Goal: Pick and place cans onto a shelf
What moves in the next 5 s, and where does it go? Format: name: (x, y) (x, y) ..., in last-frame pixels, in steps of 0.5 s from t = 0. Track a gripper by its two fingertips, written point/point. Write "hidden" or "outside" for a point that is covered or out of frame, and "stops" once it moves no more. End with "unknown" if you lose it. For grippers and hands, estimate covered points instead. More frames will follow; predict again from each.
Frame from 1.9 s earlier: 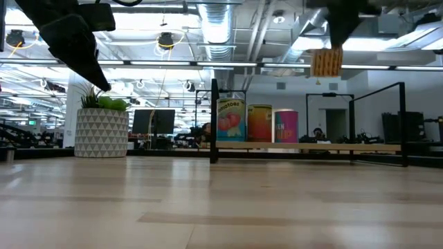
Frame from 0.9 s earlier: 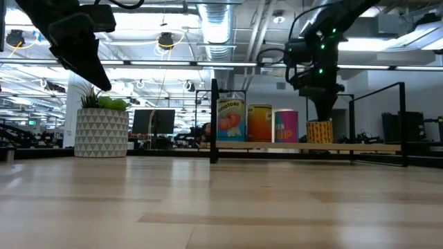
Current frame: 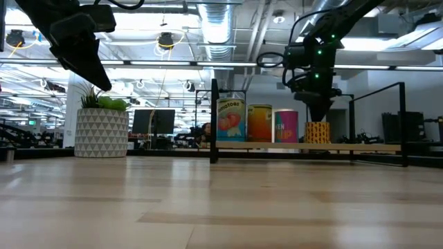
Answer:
robot's right gripper: (313, 125)/(316, 123) (312, 124)/(315, 123) (306, 77)/(310, 78) (305, 50)/(308, 54) (394, 46)/(394, 51) outside outside outside outside outside (414, 113)/(414, 113)

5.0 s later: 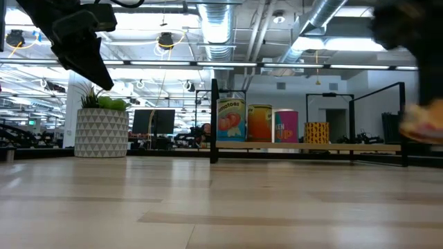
short yellow can: (428, 123) (386, 116) (344, 109) (356, 131) (356, 134) (355, 137) (354, 137) (351, 137) stops
robot's right gripper: (414, 113)/(414, 113) (351, 81)/(351, 81) (340, 104)/(341, 104) (354, 127)/(354, 127) (353, 128)/(354, 127) (347, 123)/(348, 123) (360, 135)/(361, 134) (352, 135)/(355, 133) (345, 133)/(347, 132) (358, 127)/(360, 126) (368, 116)/(369, 117)

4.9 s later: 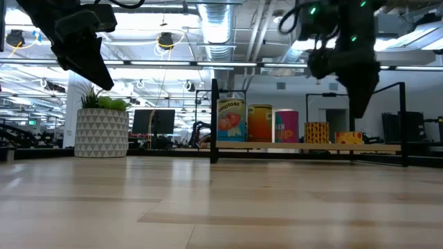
teal and pink can: hidden hidden hidden hidden hidden hidden (383, 120) (318, 89) (325, 105) (330, 120) (331, 130)
robot's right gripper: (358, 119)/(359, 119) outside outside outside outside outside (358, 98)/(358, 98) (328, 75)/(329, 75) (341, 87)/(341, 87) (336, 109)/(336, 109) (334, 122)/(336, 122)

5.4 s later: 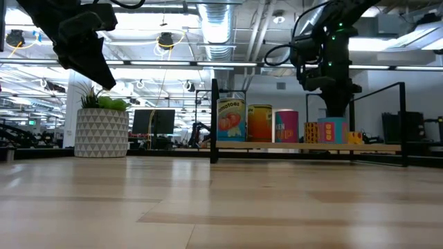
robot's right gripper: (334, 122)/(336, 122) (331, 117)/(334, 117) (327, 83)/(331, 85) (299, 3)/(299, 9) (309, 13)/(308, 22) (305, 52)/(305, 60) (305, 50)/(305, 57) (314, 42)/(316, 46) (342, 69)/(343, 70) (349, 113)/(346, 113) (362, 124)/(359, 125)

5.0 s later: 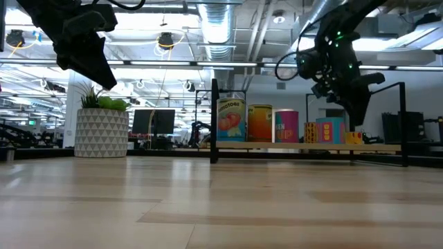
robot's left gripper: (113, 87)/(115, 85) (113, 87)/(115, 85) (113, 87)/(115, 85) (113, 87)/(115, 85) (112, 87)/(115, 85) (112, 87)/(115, 85) (106, 91)/(108, 88) (124, 78)/(124, 75) (130, 68)/(129, 65) (133, 70)/(134, 67) (135, 72)/(136, 69)
robot's right gripper: (362, 124)/(359, 125) (363, 136)/(360, 136) (361, 137)/(358, 137) (357, 137)/(354, 136) (354, 116)/(352, 115) (340, 72)/(342, 75) (352, 19)/(352, 26) outside outside outside outside

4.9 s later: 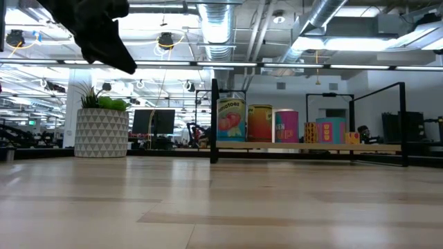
robot's right gripper: outside (290, 43)/(292, 45) (308, 97)/(311, 98) (318, 106)/(319, 106) (322, 114)/(322, 115) (322, 119)/(323, 119) (324, 120)/(324, 120) (322, 121)/(322, 121) (322, 121)/(323, 121) (323, 103)/(323, 103) (346, 112)/(346, 112)

